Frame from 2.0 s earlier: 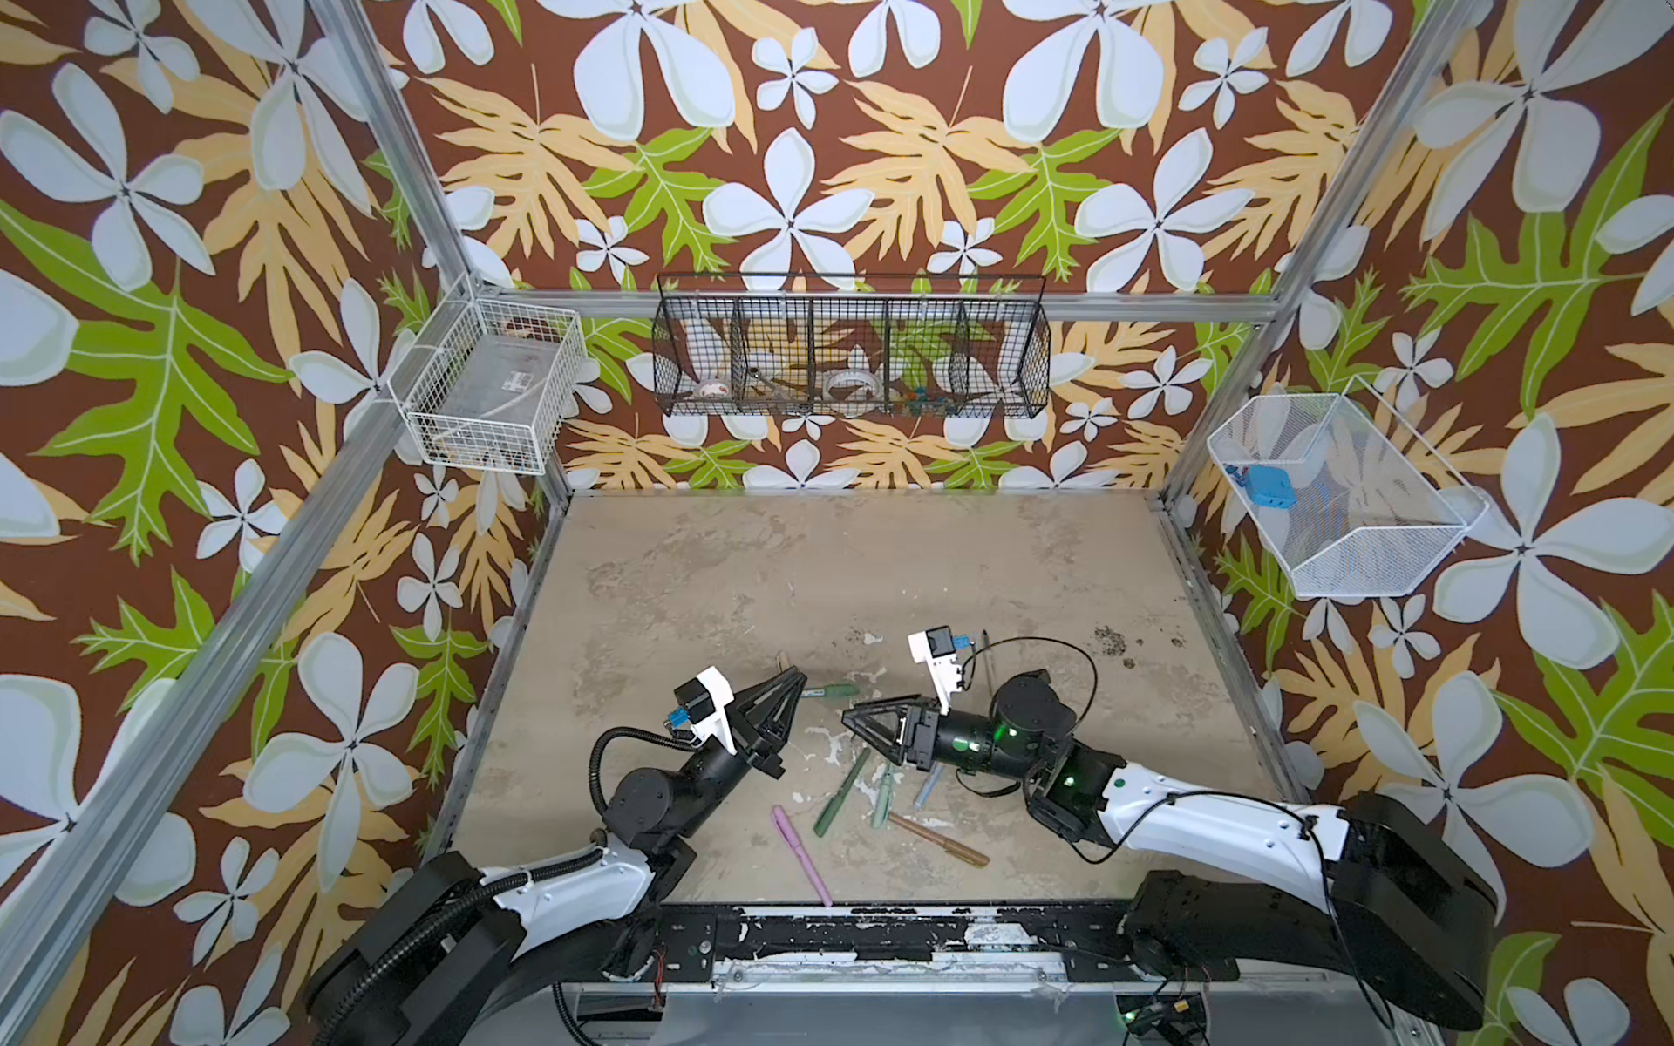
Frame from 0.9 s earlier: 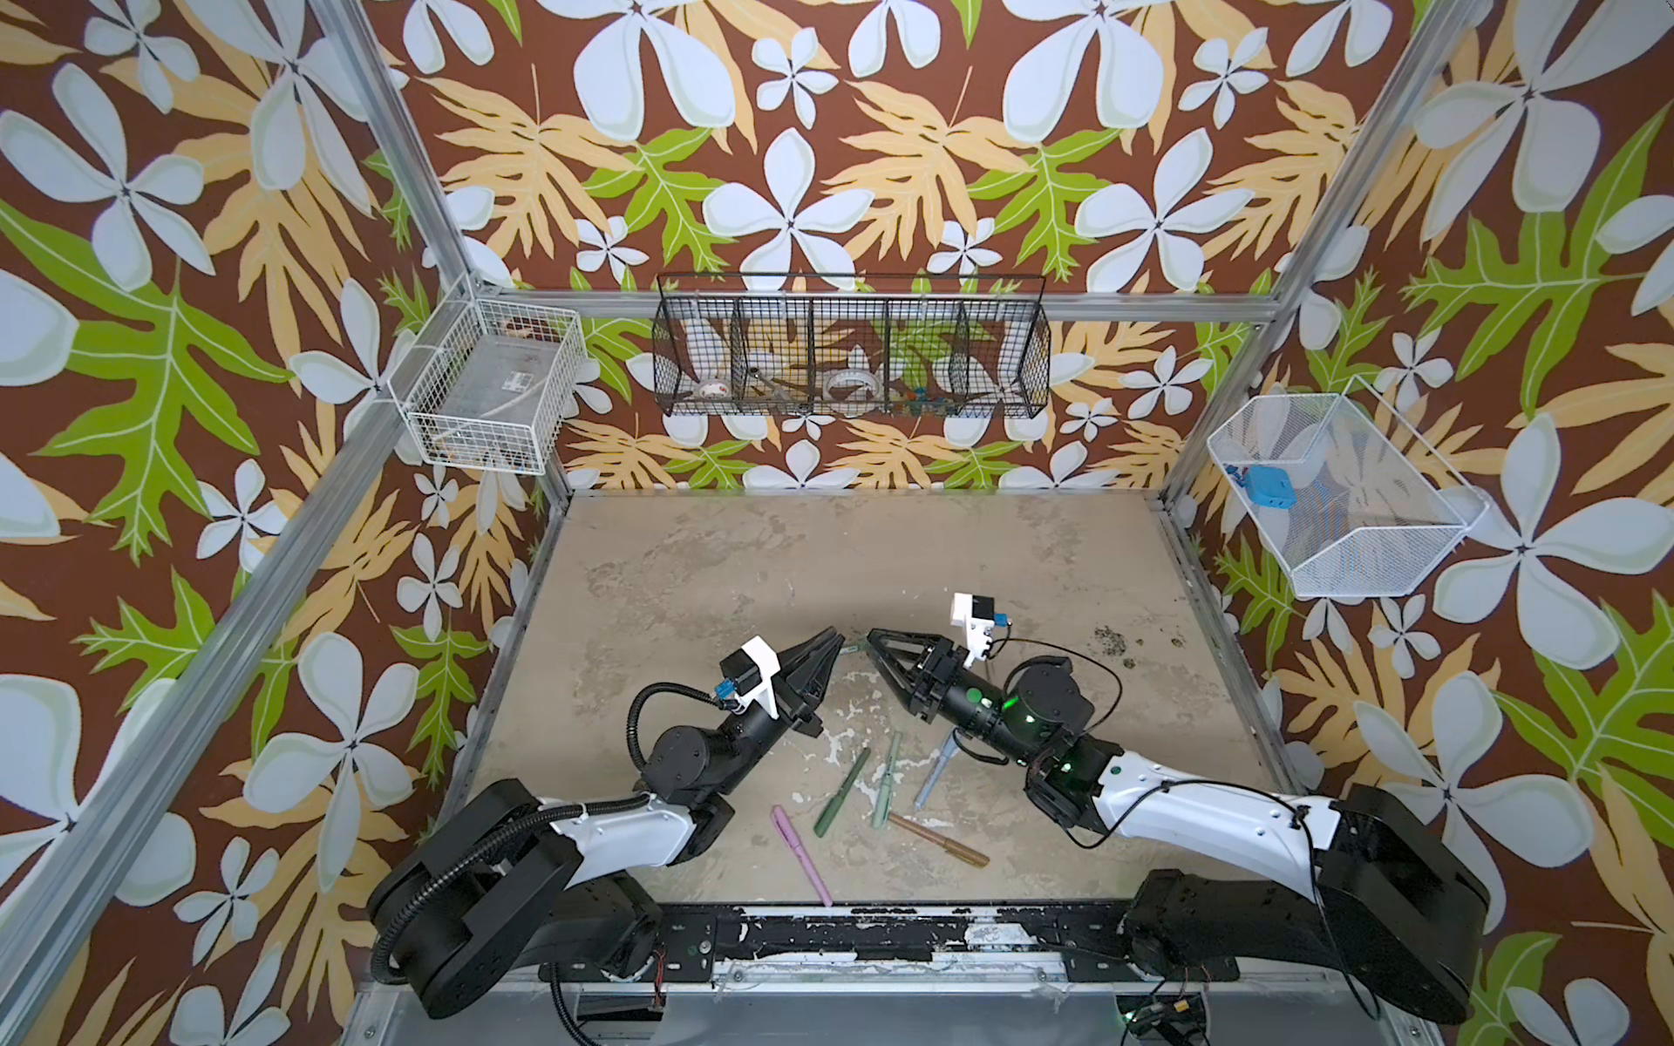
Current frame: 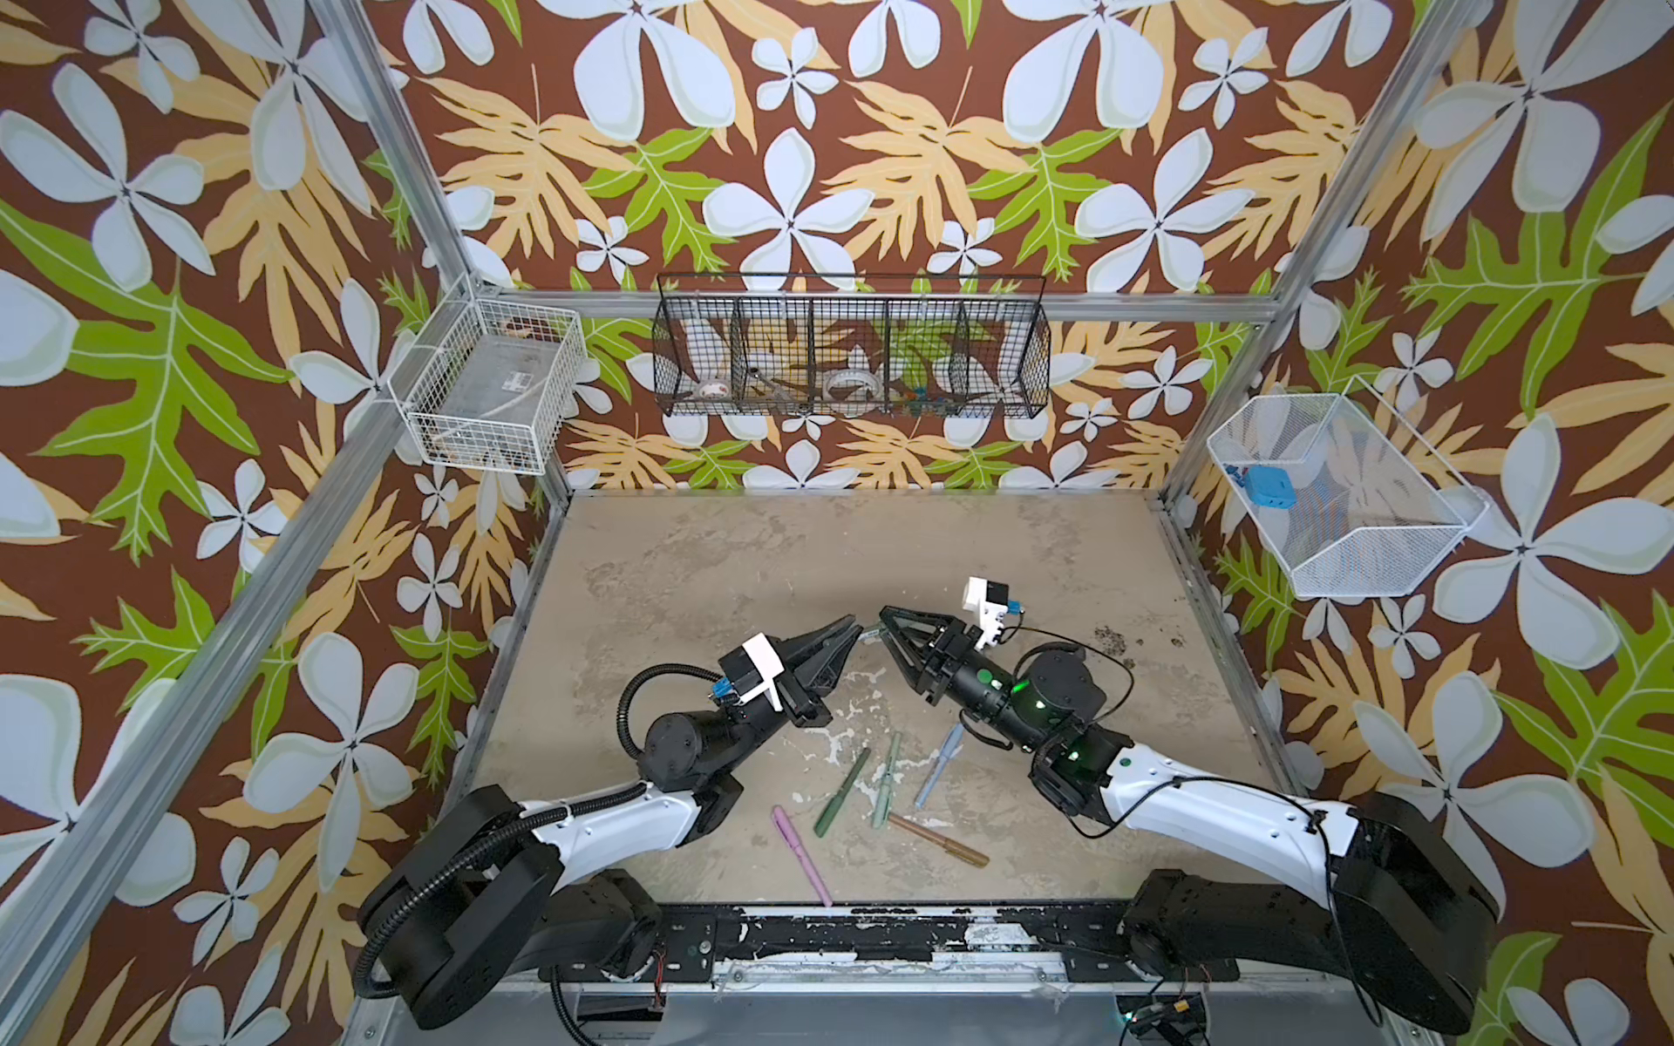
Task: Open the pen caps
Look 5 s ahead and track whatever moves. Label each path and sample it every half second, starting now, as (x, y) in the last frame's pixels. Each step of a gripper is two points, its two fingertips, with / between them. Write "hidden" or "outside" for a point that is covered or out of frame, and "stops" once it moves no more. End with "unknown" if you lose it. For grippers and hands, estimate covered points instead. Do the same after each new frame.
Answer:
green pen body: (863, 630) (875, 611) (905, 596) (911, 642) (910, 679) (910, 687) (905, 693) (896, 701) stops
green pen cap: (913, 628) (923, 586) (940, 561) (923, 607) (916, 651) (919, 661) (914, 667) (904, 675) stops
robot's left gripper: (854, 619)/(859, 626) (840, 627)/(866, 661) (797, 616)/(843, 657) (820, 643)/(860, 682) (842, 661)/(877, 698) (851, 671)/(881, 708) (869, 684)/(890, 719) (879, 680)/(901, 721) (886, 692)/(900, 721) (897, 709)/(901, 718) (898, 710)/(901, 718)
robot's right gripper: (882, 611)/(880, 624) (894, 586)/(894, 588) (927, 555)/(929, 555) (906, 613)/(908, 611) (906, 664)/(908, 660) (910, 667)/(911, 663) (898, 677)/(899, 673) (889, 686)/(890, 683) (881, 697)/(882, 693) stops

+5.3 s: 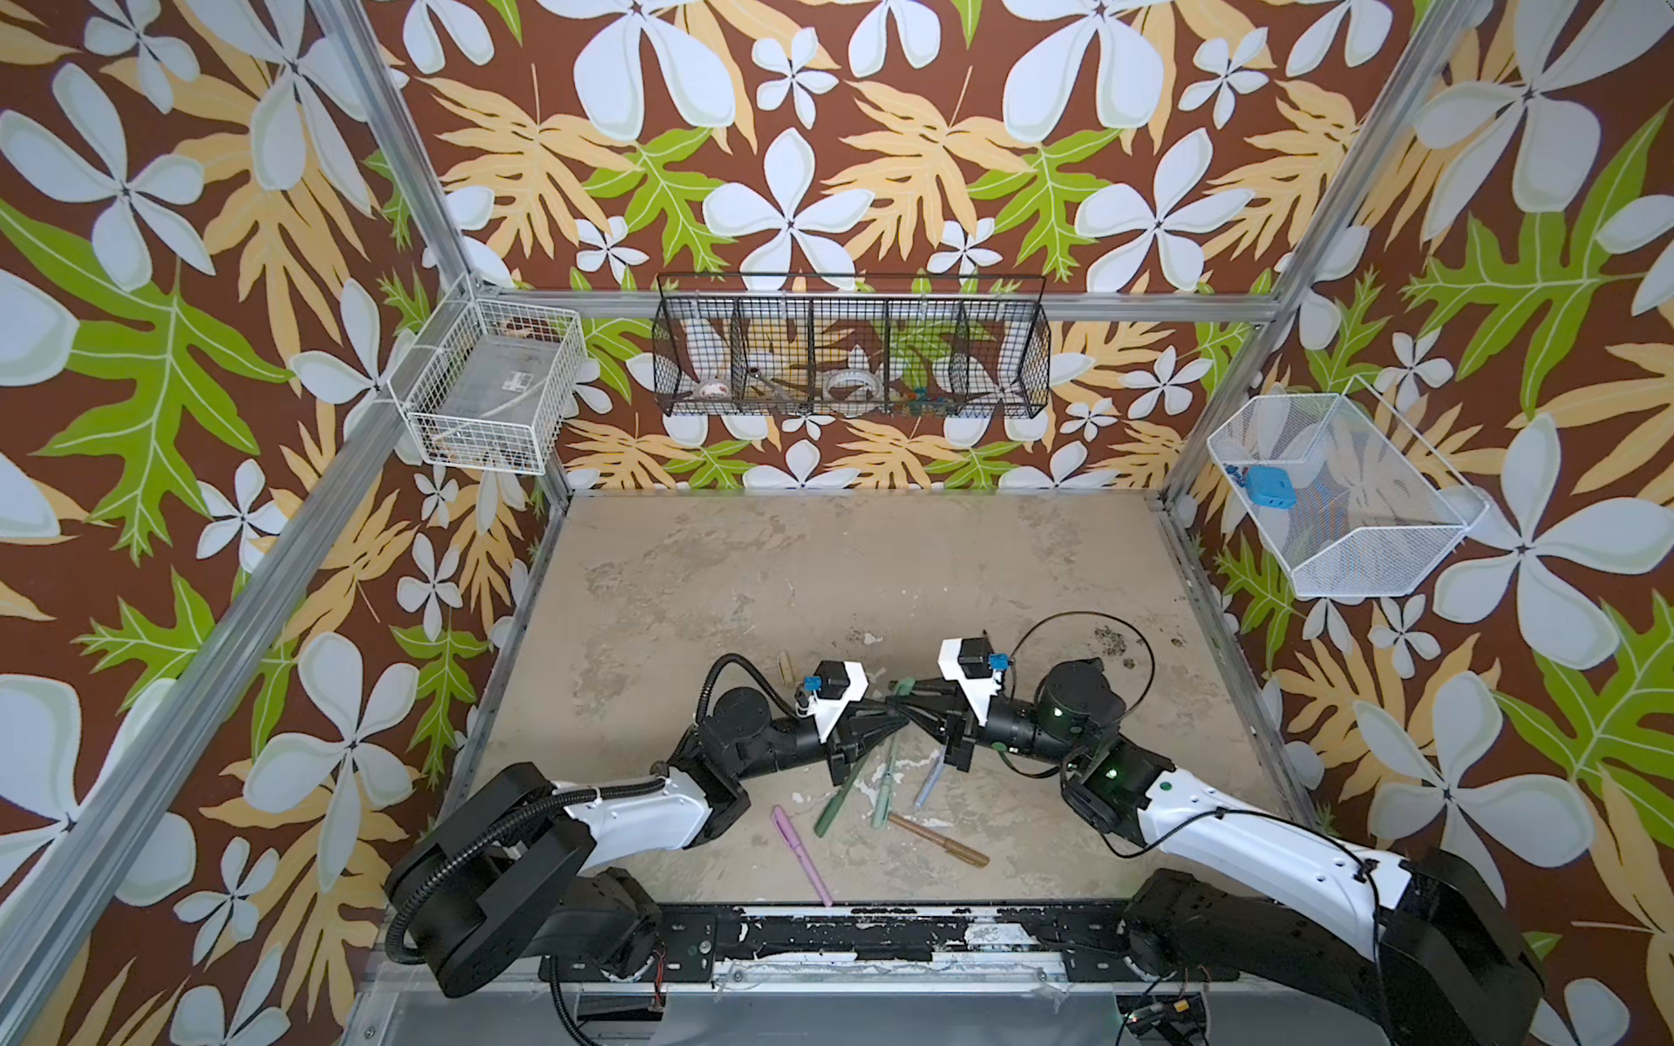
green pen body: (895, 711) (892, 701) (880, 678) (861, 638) hidden hidden (895, 648) (931, 650) (951, 667) (996, 680) (1023, 688)
green pen cap: (902, 685) (949, 654) (973, 634) (1024, 621) (1051, 638) (1037, 635) (1025, 621) (1033, 617) (1029, 617) (1005, 617) (955, 626)
robot's left gripper: (902, 709)/(905, 716) (899, 707)/(902, 714) (888, 690)/(892, 696) (851, 652)/(858, 654) (826, 658)/(833, 659) (829, 662)/(835, 663) (918, 647)/(924, 647) (941, 653)/(946, 652) (948, 660)/(962, 655) (931, 649)/(953, 645) (856, 655)/(882, 656)
robot's right gripper: (890, 694)/(892, 691) (934, 661)/(935, 658) (951, 633)/(954, 631) (1024, 622)/(1027, 622) (1039, 643)/(1042, 644) (1020, 645)/(1022, 646) (1013, 620)/(1016, 620) (1020, 621)/(1023, 622) (1020, 622)/(1023, 623) (1005, 622)/(1009, 622) (964, 627)/(967, 627)

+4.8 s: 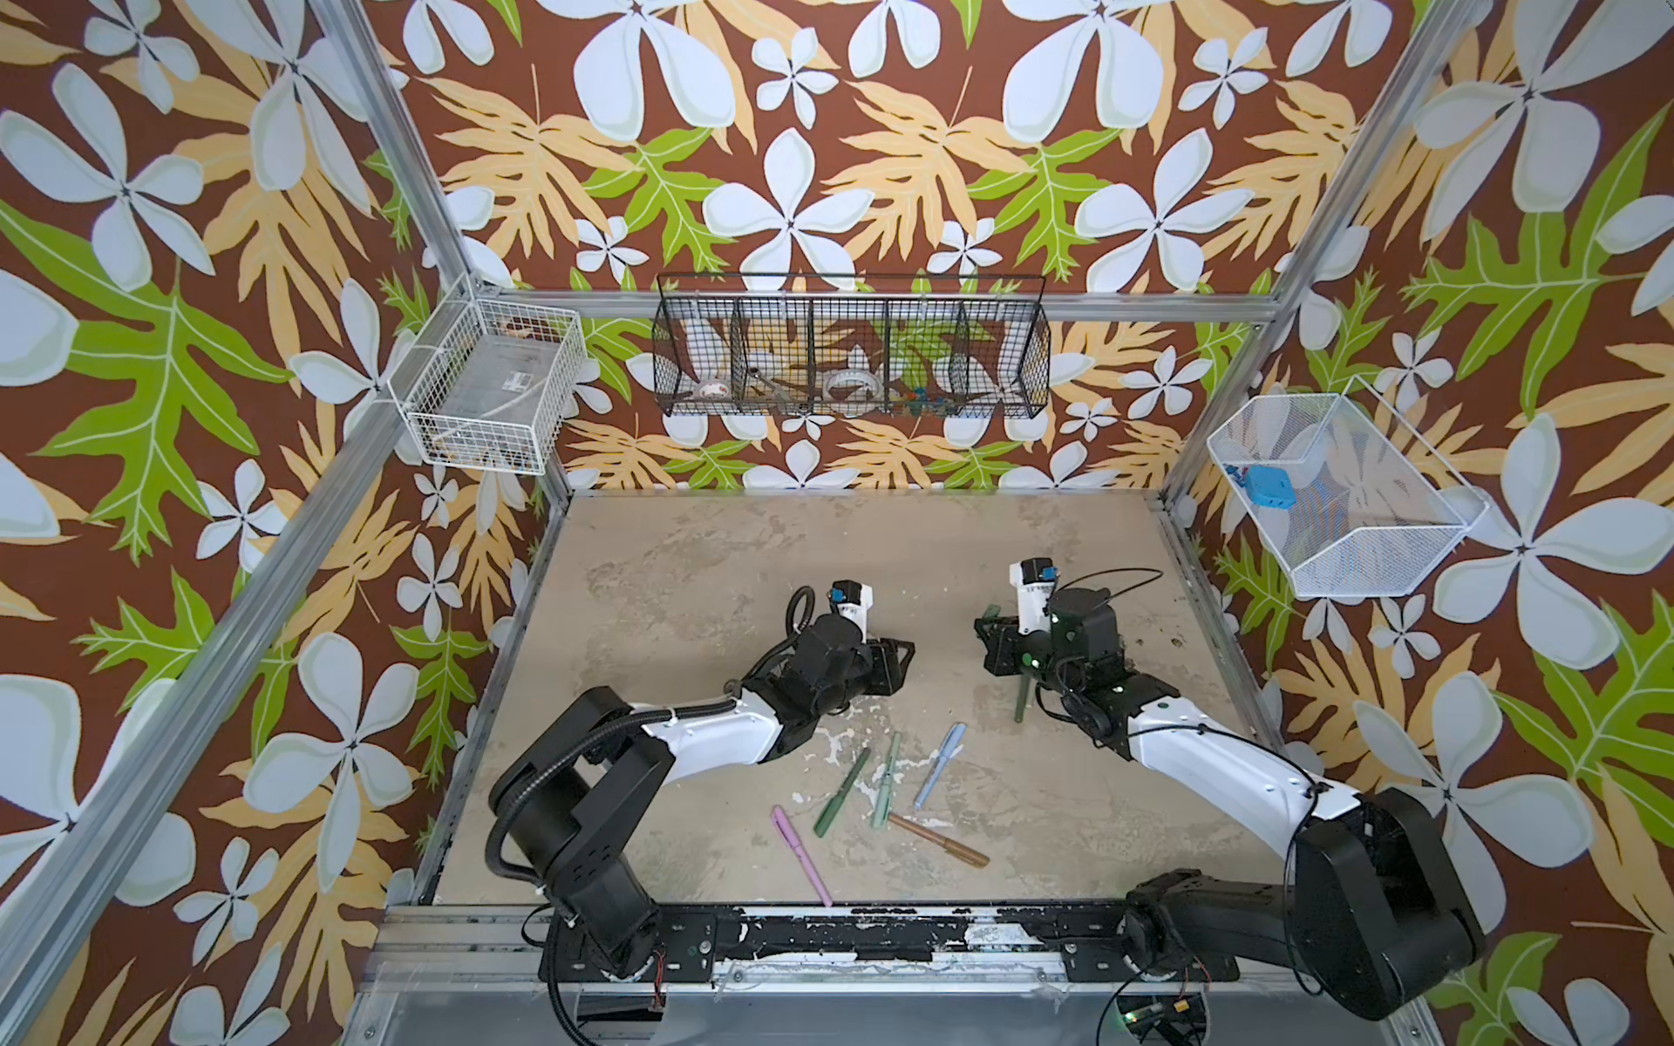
green pen cap: (991, 617) (900, 638) (827, 659) (813, 667) stops
robot's left gripper: (889, 649)/(914, 649) (807, 657)/(835, 654) (747, 684)/(775, 676) (749, 686)/(775, 679) (759, 688)/(785, 685) (800, 731)/(827, 738) (799, 748)/(826, 756) (794, 757)/(820, 764) (800, 773)/(824, 781) stops
robot's right gripper: (978, 623)/(981, 623) (892, 648)/(895, 647) (823, 671)/(827, 669) (816, 680)/(828, 674) (839, 664)/(861, 652) (920, 719)/(944, 705) (897, 739)/(919, 715) (891, 766)/(885, 721) (907, 789)/(888, 752) stops

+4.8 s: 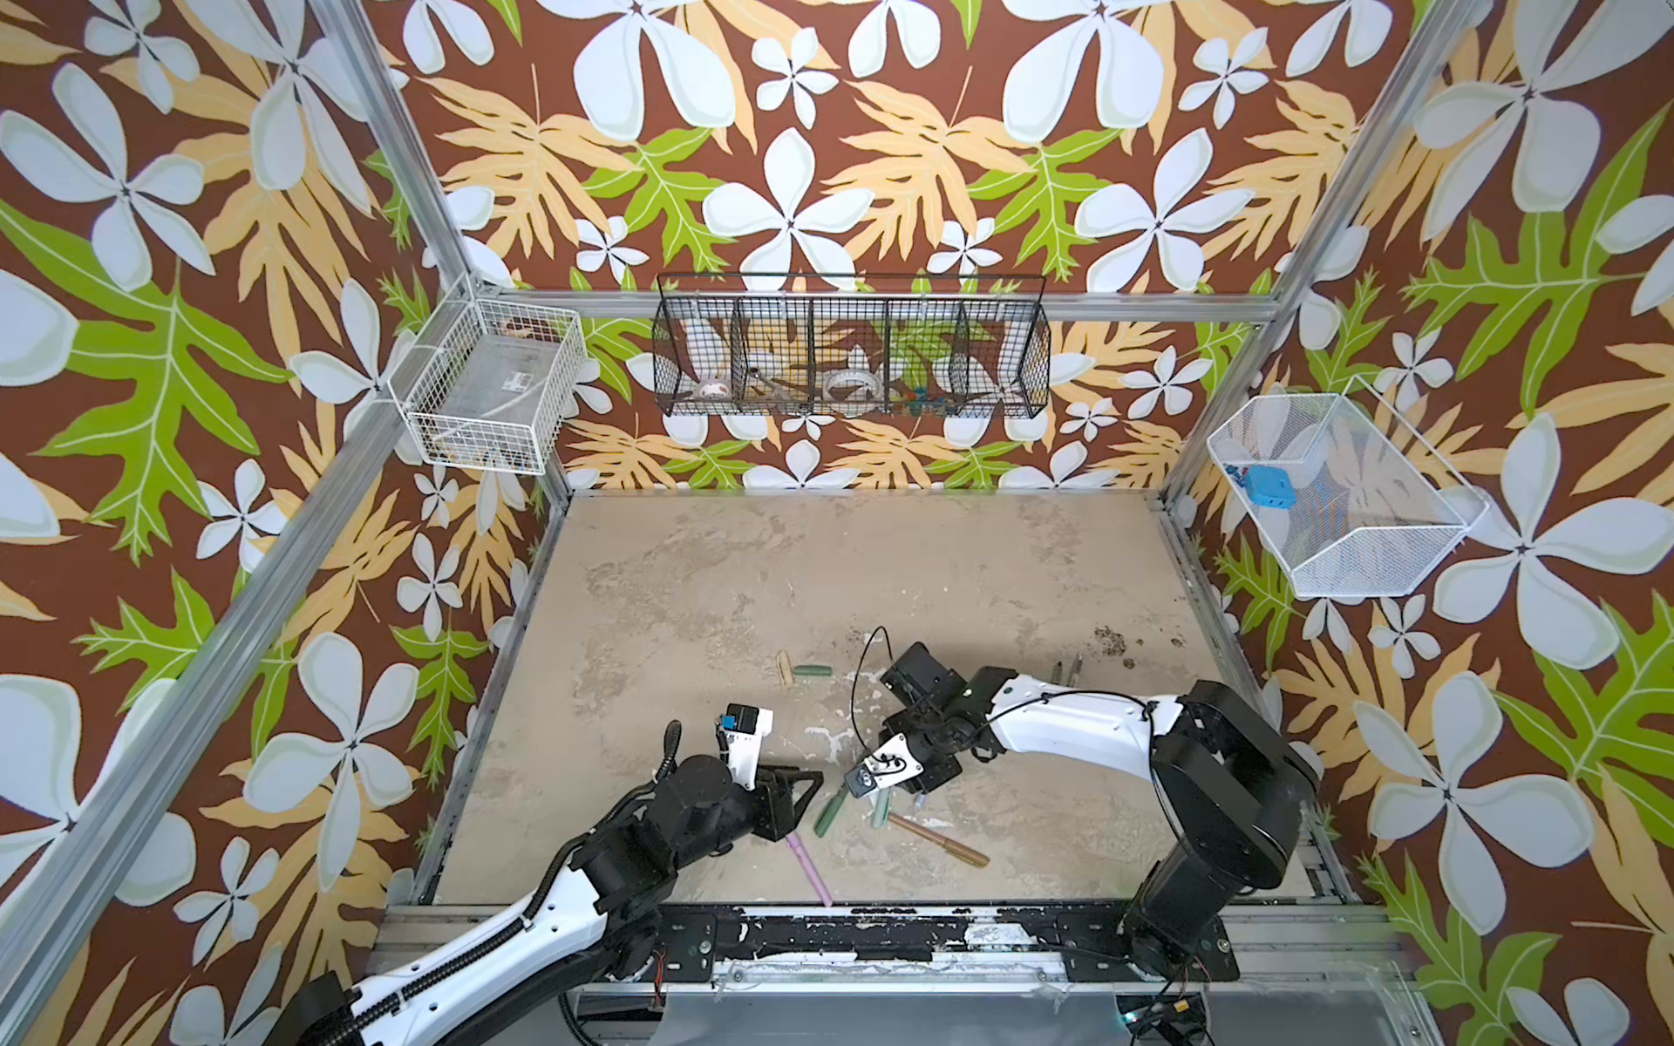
pale mint pen body: (889, 769) (887, 769) hidden hidden (934, 633) (935, 623) (919, 642) (903, 669) (890, 680) (880, 687) (877, 689)
pale mint pen cap: (879, 808) (873, 804) (866, 790) (868, 747) (882, 655) (903, 590) (894, 604) (879, 631) (868, 647) stops
robot's left gripper: (800, 774)/(822, 779) (799, 772)/(821, 778) (801, 769)/(821, 774) (802, 764)/(822, 769) (807, 695)/(833, 699) (848, 613)/(880, 618) (839, 611)/(868, 617) (853, 633)/(878, 646) (858, 629)/(880, 639) (865, 635)/(882, 641) (876, 642)/(879, 643)
robot's right gripper: (899, 784)/(884, 757) (899, 784)/(888, 764) (899, 773)/(893, 760) (907, 755)/(906, 751) (915, 647)/(916, 643) (929, 628)/(930, 626) (906, 648)/(907, 646) (899, 670)/(900, 668) (887, 681)/(889, 679) (879, 688)/(880, 685) (873, 688)/(877, 682)

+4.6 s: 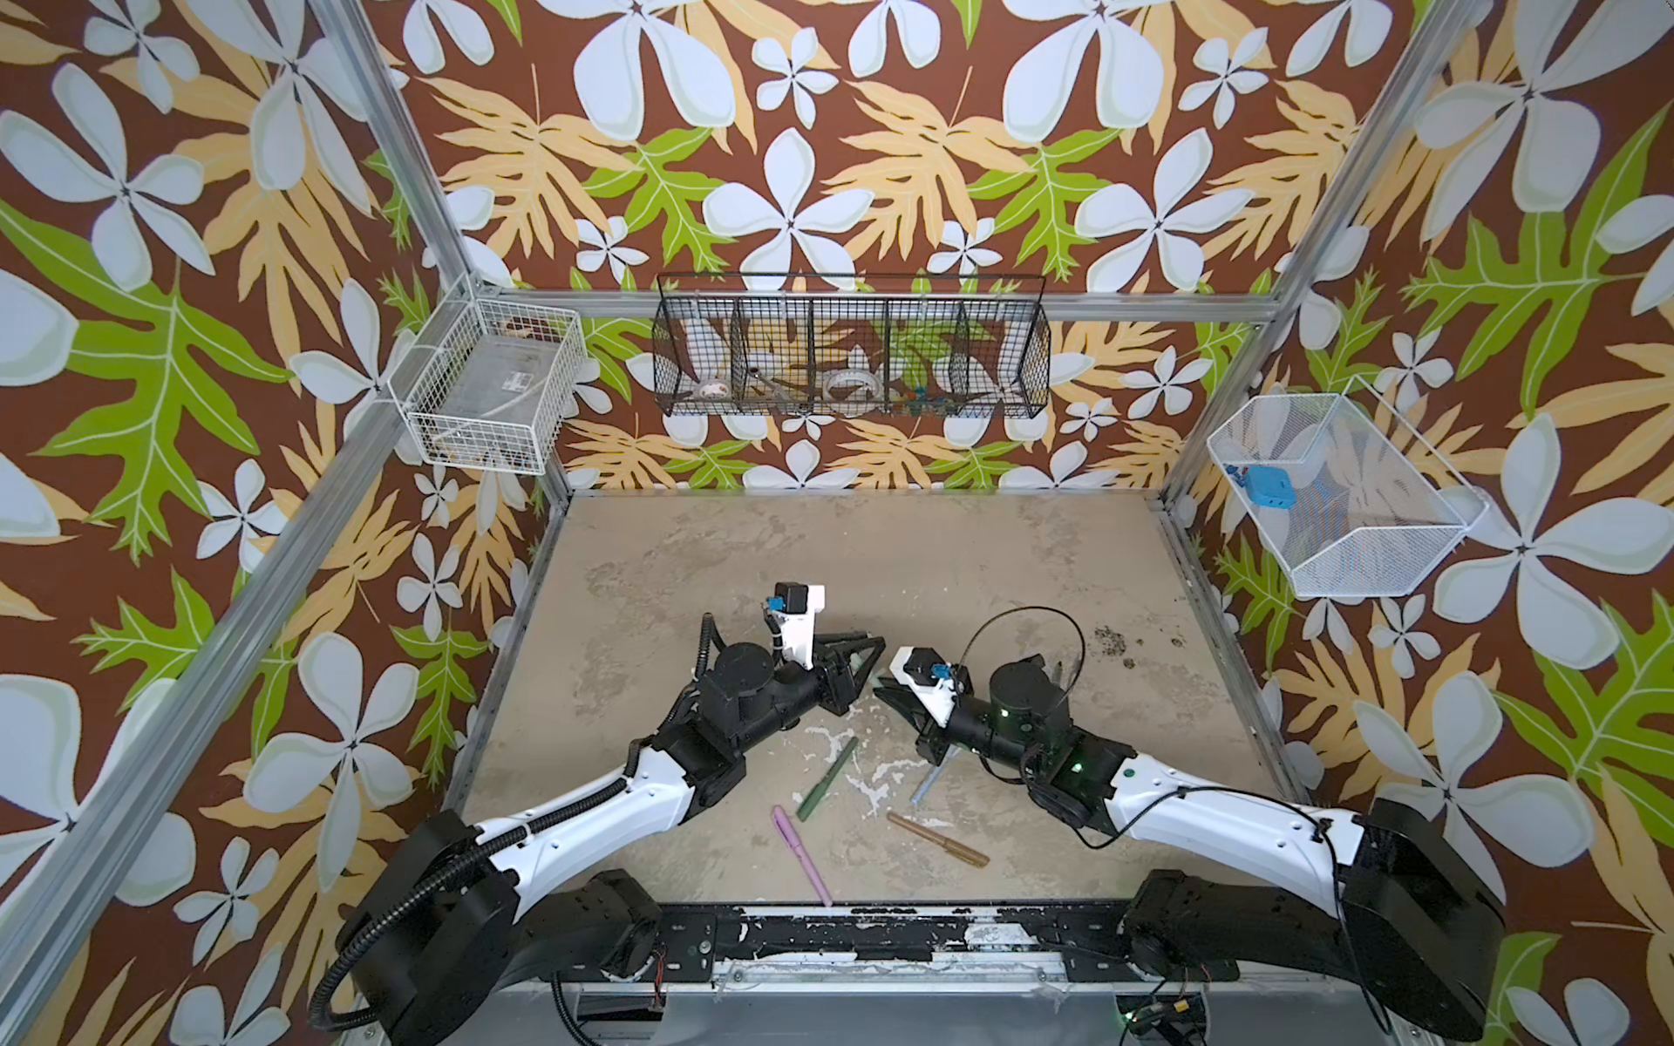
robot's left gripper: (867, 637)/(883, 643) (876, 643)/(881, 645) (890, 657)/(895, 660) (901, 665)/(905, 670) (895, 658)/(909, 672) (894, 658)/(907, 668) (898, 661)/(906, 668) (900, 663)/(904, 667) (891, 666)/(895, 669) stops

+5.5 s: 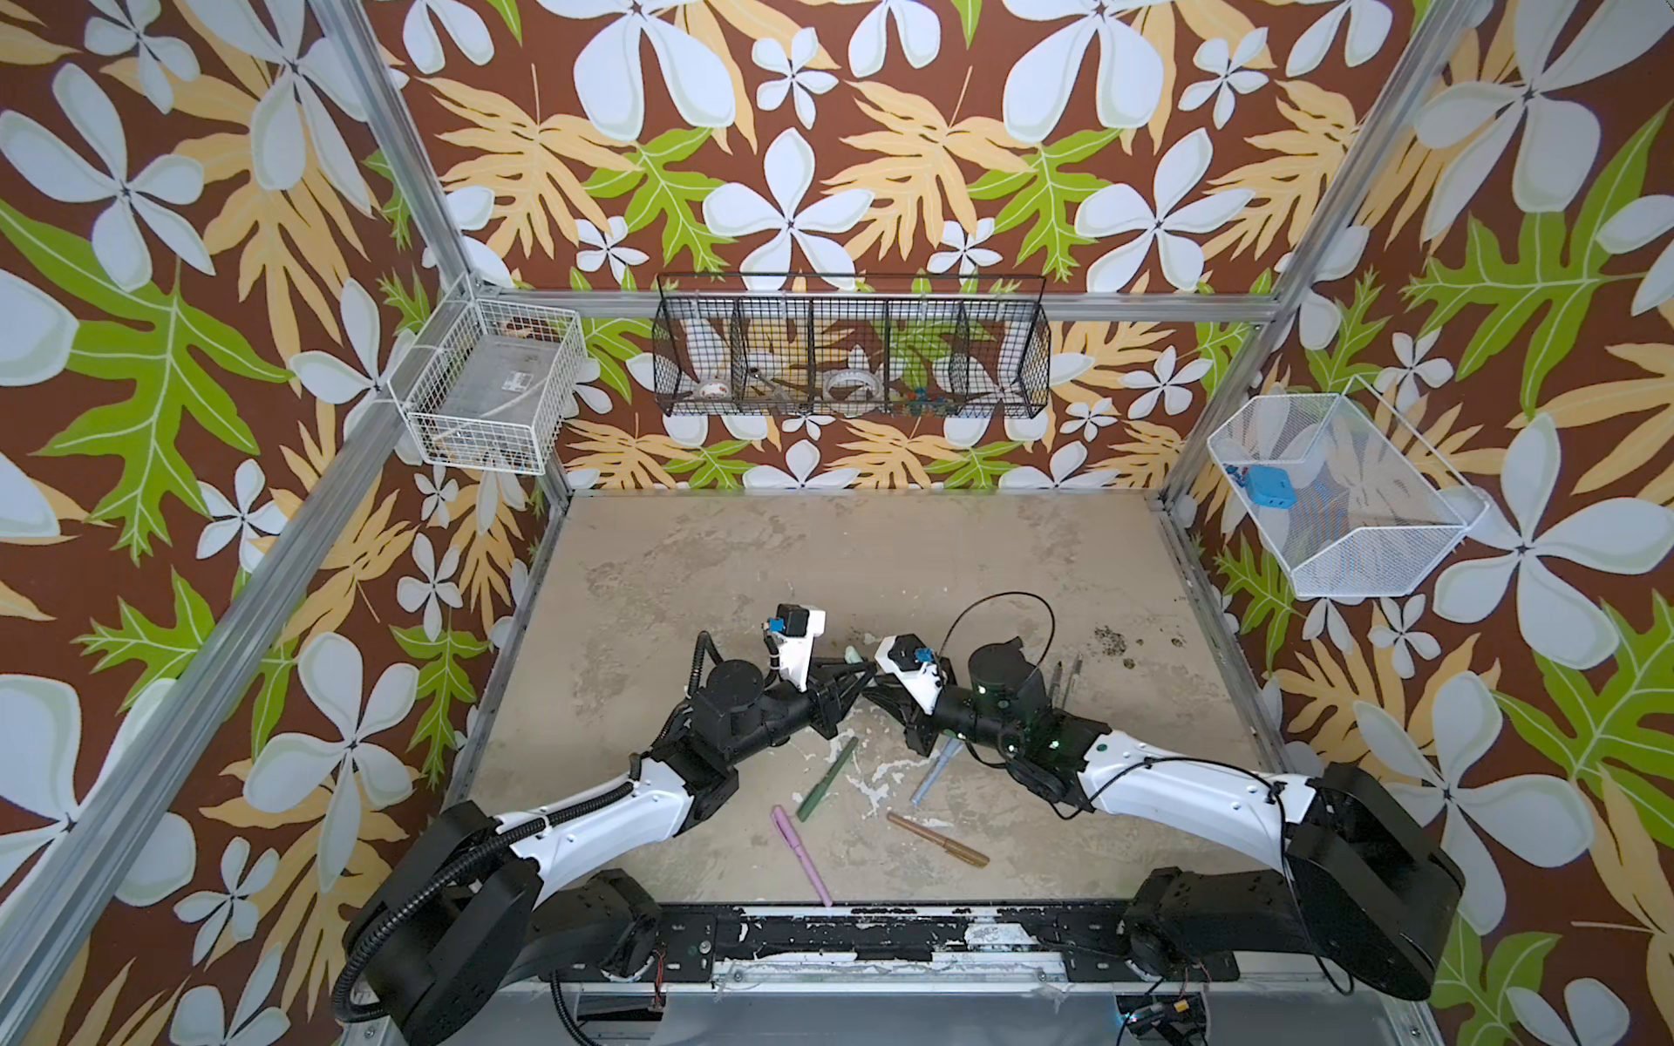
pale mint pen body: (866, 688) (863, 688) (860, 689) (860, 695) (888, 685) (949, 646) (1020, 643) (1020, 651) stops
pale mint pen cap: (853, 656) (847, 656) (834, 653) (822, 646) (806, 635) (782, 628) hidden hidden hidden hidden hidden
robot's left gripper: (868, 662)/(873, 665) (864, 660)/(869, 663) (858, 665)/(863, 667) (837, 641)/(842, 644) (829, 633)/(834, 635) (796, 630)/(803, 629) (772, 653)/(778, 652) (770, 658)/(777, 656) (771, 655)/(779, 653) (768, 656)/(782, 652) (774, 647)/(792, 644)
robot's right gripper: (863, 693)/(865, 689) (861, 692)/(863, 689) (857, 697)/(858, 694) (861, 716)/(862, 713) (878, 704)/(880, 701) (943, 650)/(947, 648) (1013, 645)/(1016, 645) (1015, 652)/(1018, 652) (1010, 653)/(1015, 654) (1003, 654)/(1020, 656) (989, 637)/(1010, 635)

